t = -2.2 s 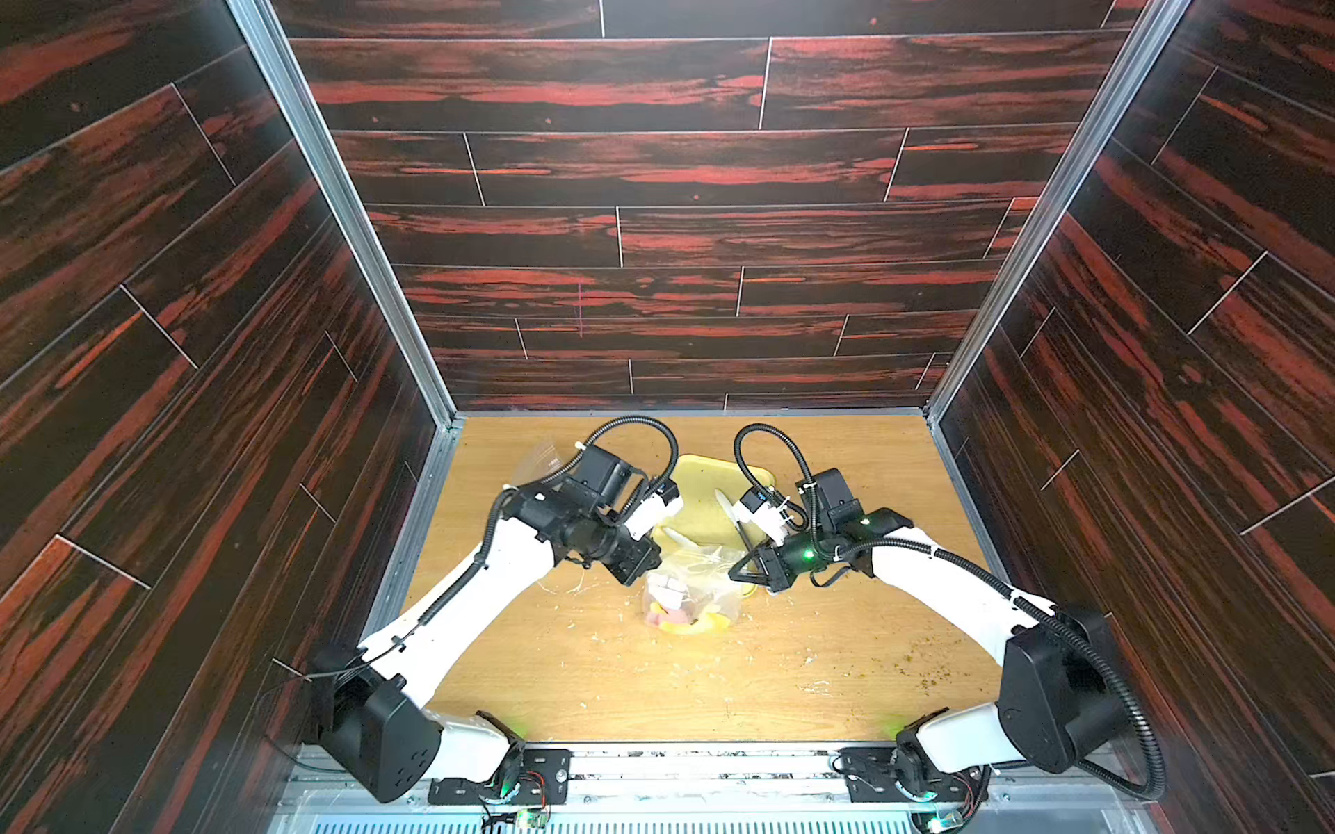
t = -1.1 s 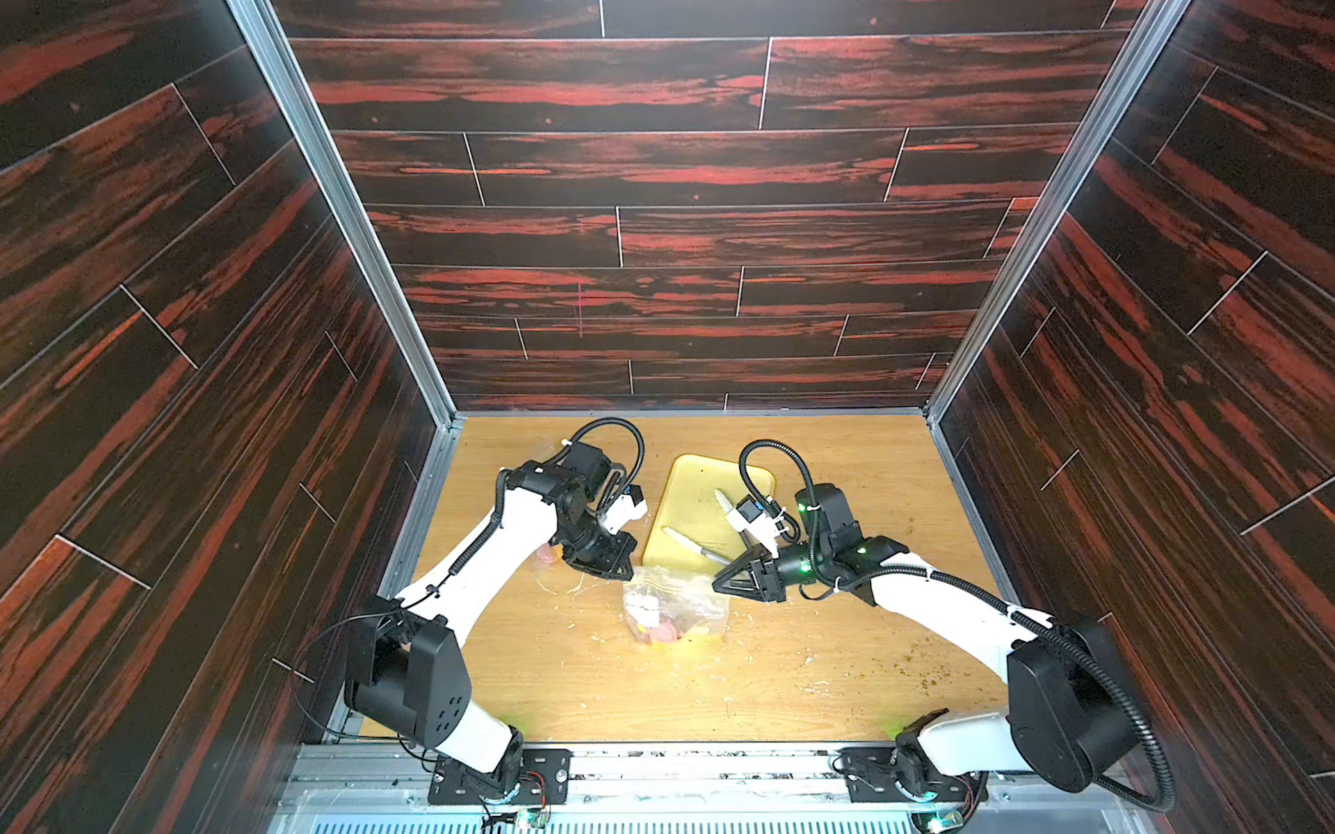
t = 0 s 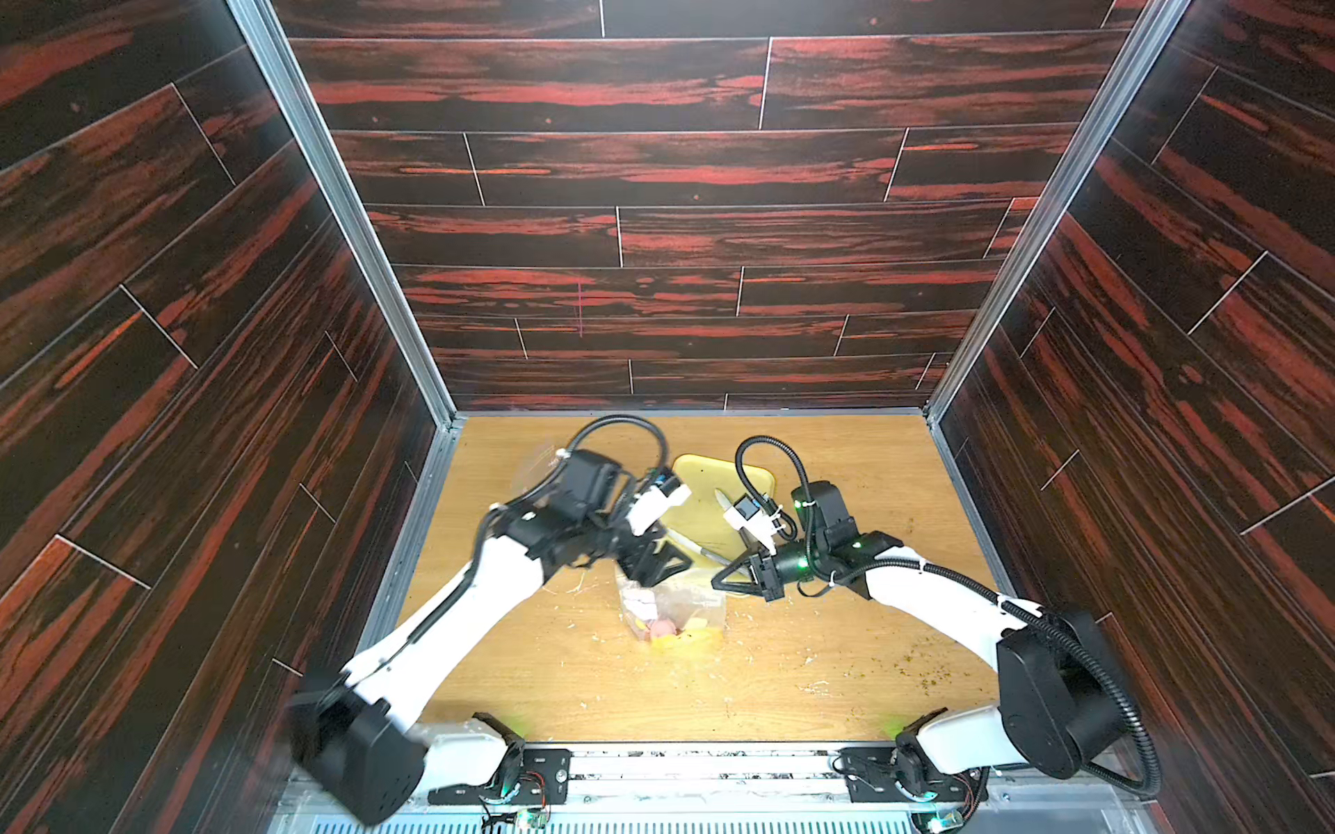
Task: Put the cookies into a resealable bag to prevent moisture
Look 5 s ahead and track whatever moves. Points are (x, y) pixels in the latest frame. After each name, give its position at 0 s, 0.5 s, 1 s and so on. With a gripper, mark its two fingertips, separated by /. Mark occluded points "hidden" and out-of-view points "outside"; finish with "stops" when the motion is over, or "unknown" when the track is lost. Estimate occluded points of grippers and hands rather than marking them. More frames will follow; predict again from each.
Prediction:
robot's left gripper: (666, 534)/(689, 563) (704, 560)/(718, 588) (707, 572)/(712, 583) (705, 576)/(708, 582) (702, 581)/(702, 581) (693, 583)/(694, 583) (674, 577)/(677, 583) (662, 578)/(662, 578) (643, 576)/(647, 581) stops

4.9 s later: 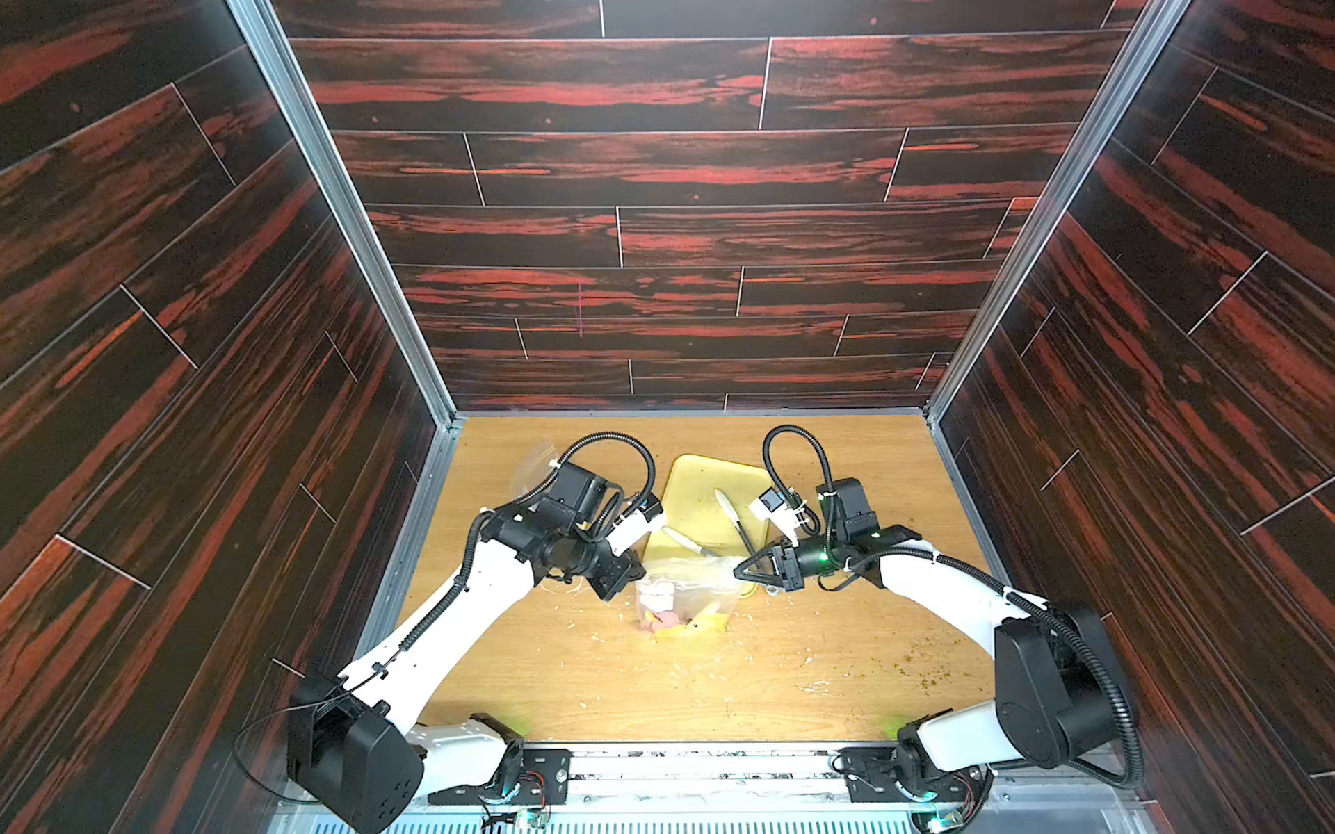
clear resealable bag with cookies: (688, 594) (687, 598) (683, 601) (681, 602) (680, 603) (680, 598) (680, 596) (680, 595) (637, 564) (598, 515) (596, 501)
robot's left gripper: (642, 574)/(643, 575) (644, 577)/(644, 577) (639, 578)/(639, 578) (639, 577)/(639, 577) (639, 576)/(639, 576) (639, 575)/(639, 575) (635, 575)/(635, 575) (631, 573)/(631, 573) (609, 551)/(609, 551) (565, 496)/(565, 496) (520, 514)/(573, 507)
robot's right gripper: (734, 575)/(734, 575) (712, 574)/(720, 550) (673, 585)/(674, 561) (670, 580)/(670, 580) (683, 579)/(683, 578) (696, 574)/(696, 574) (712, 576)/(713, 571) (728, 569)/(728, 568) (705, 543)/(708, 534) (694, 500)/(708, 480) (754, 509)/(785, 492)

